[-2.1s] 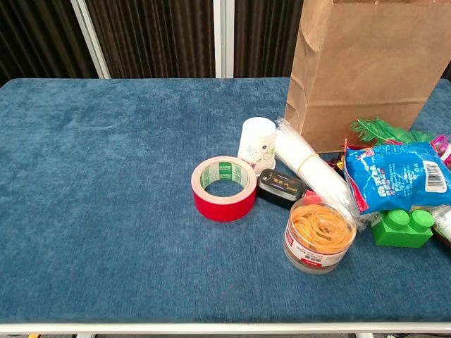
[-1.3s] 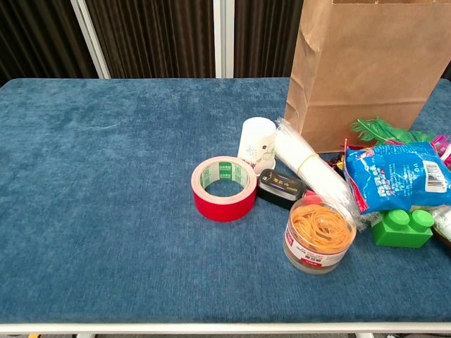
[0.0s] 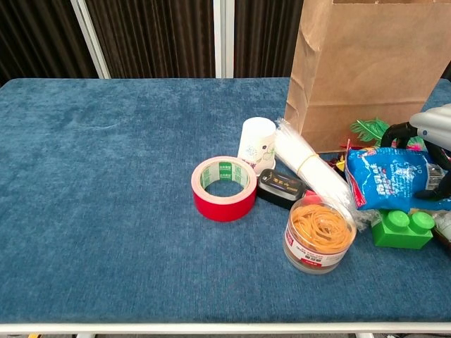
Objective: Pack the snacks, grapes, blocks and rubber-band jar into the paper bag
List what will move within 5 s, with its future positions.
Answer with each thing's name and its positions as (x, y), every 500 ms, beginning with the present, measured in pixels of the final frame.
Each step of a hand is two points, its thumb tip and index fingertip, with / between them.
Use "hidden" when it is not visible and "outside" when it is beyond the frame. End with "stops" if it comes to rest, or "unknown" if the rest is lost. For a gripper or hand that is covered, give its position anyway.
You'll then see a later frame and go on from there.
blue snack bag: (400, 179) (404, 177) (404, 107) (403, 48) hidden hidden hidden hidden (369, 3) hidden hidden
robot hand: (414, 195)/(384, 150) (416, 178)/(401, 150) (427, 114)/(442, 93) (431, 56)/(448, 28) outside outside outside outside outside outside outside

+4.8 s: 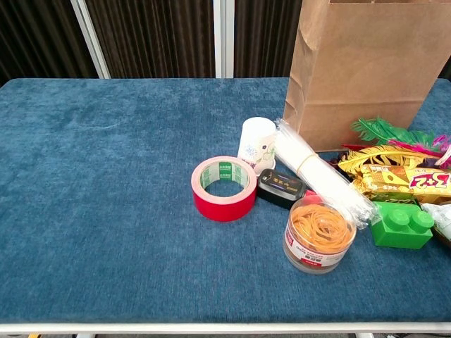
colourful feather shuttlecock: (400, 146) (400, 146) (400, 146) (400, 146) (397, 146) (402, 139) (427, 106) (425, 97) hidden hidden hidden
robot hand: outside outside outside (450, 176)/(446, 135) (445, 174)/(438, 140) (441, 169)/(436, 138) (436, 155)/(447, 110) (429, 135)/(434, 99) outside outside outside

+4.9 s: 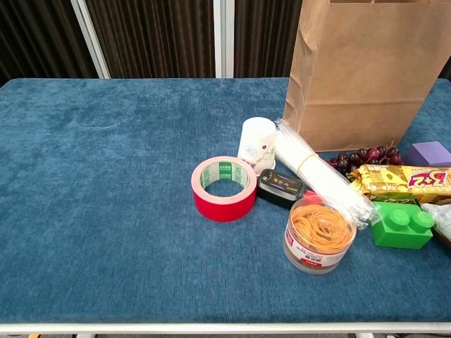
colourful feather shuttlecock: hidden hidden hidden (431, 1) (409, 1) (382, 2) (373, 2) stops
robot hand: outside outside outside outside outside outside outside (336, 25)/(338, 0) (435, 100)/(416, 70) outside outside

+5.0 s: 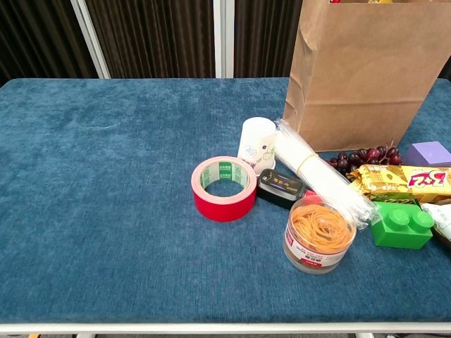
white and green snack packet: (442, 220) (442, 220) (442, 222) (443, 221) (443, 217) (445, 23) hidden hidden hidden hidden hidden

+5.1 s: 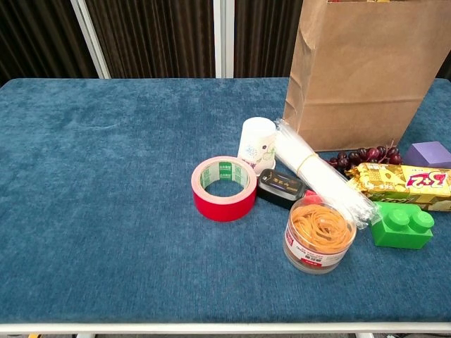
gold biscuit pack: (403, 186) (403, 186) (403, 186) (403, 186) (403, 186) (403, 186) (403, 186) (403, 186) (404, 187) (406, 156) (425, 56)
robot hand: outside outside outside outside (448, 200)/(432, 165) (442, 199)/(405, 161) (439, 202)/(394, 156) (436, 210)/(397, 167) (428, 211)/(398, 169) (434, 178)/(407, 139) outside

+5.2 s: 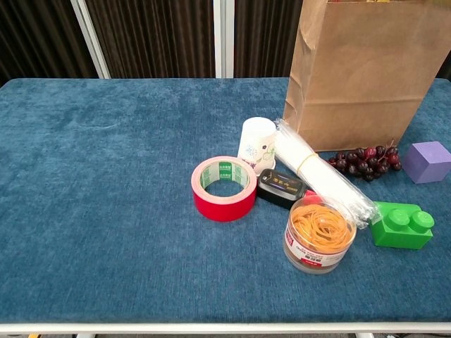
robot hand: outside outside outside outside outside outside outside outside (431, 172)/(396, 138) (408, 183)/(373, 145) (391, 186)/(360, 146)

